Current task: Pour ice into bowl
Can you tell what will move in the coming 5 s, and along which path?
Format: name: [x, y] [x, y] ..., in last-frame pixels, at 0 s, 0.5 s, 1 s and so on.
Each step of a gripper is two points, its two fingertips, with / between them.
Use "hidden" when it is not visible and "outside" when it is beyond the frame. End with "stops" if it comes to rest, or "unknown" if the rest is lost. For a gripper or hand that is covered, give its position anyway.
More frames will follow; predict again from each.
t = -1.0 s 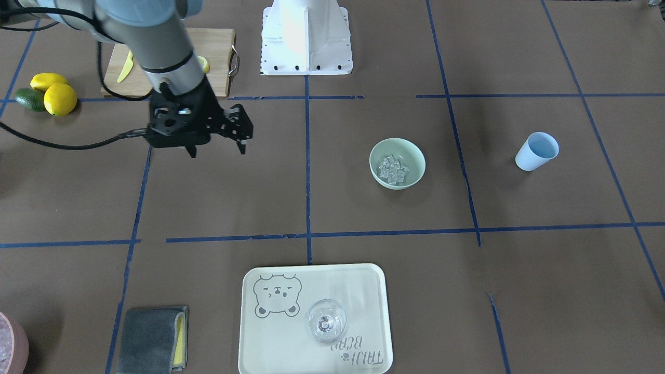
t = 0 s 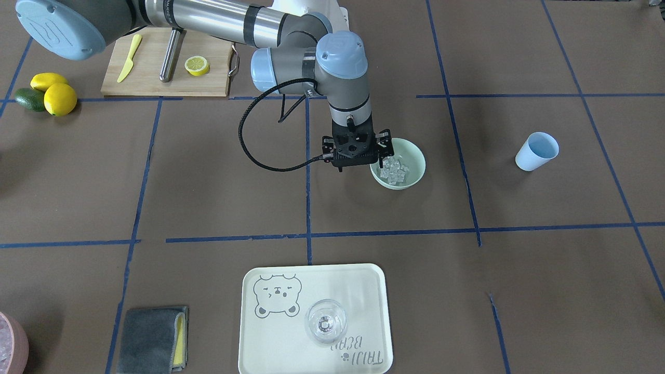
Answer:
green bowl with ice: [397, 163] [397, 164] [399, 167] [390, 173] [292, 193] [174, 195] [111, 188] [91, 180] [81, 177] stops
robot's right gripper: [380, 167]/[343, 171] [390, 169]/[356, 172] [376, 172]/[371, 172] [369, 179]/[367, 180] [268, 203]/[266, 203] [134, 209]/[132, 209] [80, 194]/[78, 194] [64, 188]/[58, 190] [22, 188]/outside outside outside

